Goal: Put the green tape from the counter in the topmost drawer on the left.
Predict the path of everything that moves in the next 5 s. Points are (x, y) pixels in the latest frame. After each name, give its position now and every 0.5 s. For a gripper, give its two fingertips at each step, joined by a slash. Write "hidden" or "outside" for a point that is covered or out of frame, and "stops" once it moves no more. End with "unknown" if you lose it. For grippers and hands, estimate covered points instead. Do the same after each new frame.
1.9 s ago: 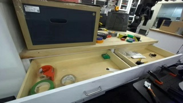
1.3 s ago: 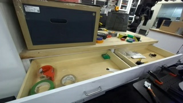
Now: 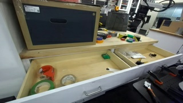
gripper: (141, 28)/(131, 25) (140, 29)/(131, 27) (141, 30)/(132, 29) (141, 30)/(132, 29) (141, 30)/(132, 29) (142, 34)/(133, 33) (140, 38)/(132, 36) (140, 40)/(132, 39) (141, 40)/(133, 39) (140, 42)/(132, 40) (138, 40)/(131, 39)

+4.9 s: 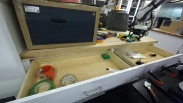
small teal-green tape roll: (129, 41) (129, 41) (129, 41) (129, 41) (128, 41) (125, 39) (120, 39) (118, 40) (113, 41) (102, 45) (94, 51)
gripper: (139, 40)/(131, 39) (138, 41)/(130, 39) (137, 42)/(129, 41) (133, 42)/(129, 41) (131, 41)/(129, 41) (129, 41)/(126, 40) (124, 40)/(122, 40) (121, 41)/(119, 41) (121, 41)/(119, 41) (107, 44)/(105, 44) (95, 49)/(93, 50)

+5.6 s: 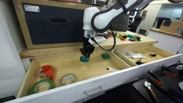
small teal-green tape roll: (85, 59) (80, 65) (78, 66) (77, 68) (69, 72) (65, 70) (64, 71) (63, 73) (63, 73) (63, 75) (63, 75)
gripper: (88, 58)/(86, 59) (83, 63)/(81, 64) (81, 65)/(79, 66) (81, 66)/(79, 67) (73, 70)/(71, 72) (68, 67)/(66, 69) (66, 67)/(64, 69) (66, 70)/(64, 72) (66, 70)/(64, 72) (67, 69)/(63, 73) (68, 66)/(59, 72)

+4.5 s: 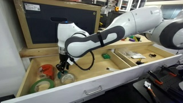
gripper: (67, 69)/(63, 73) (68, 66)/(59, 72) (68, 63)/(57, 68) (67, 57)/(55, 61) (69, 46)/(57, 49) (81, 40)/(68, 42) (97, 39)/(85, 40) (114, 40)/(103, 42) (121, 41)/(110, 42) (122, 39)/(113, 40) (124, 40)/(115, 42)

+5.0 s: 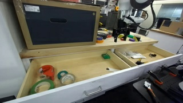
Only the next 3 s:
gripper: (124, 40)/(115, 42) (125, 39)/(117, 40) (124, 36)/(119, 37) (125, 28)/(119, 29) (134, 24)/(128, 23) (140, 19)/(134, 18) (144, 16)/(137, 13)

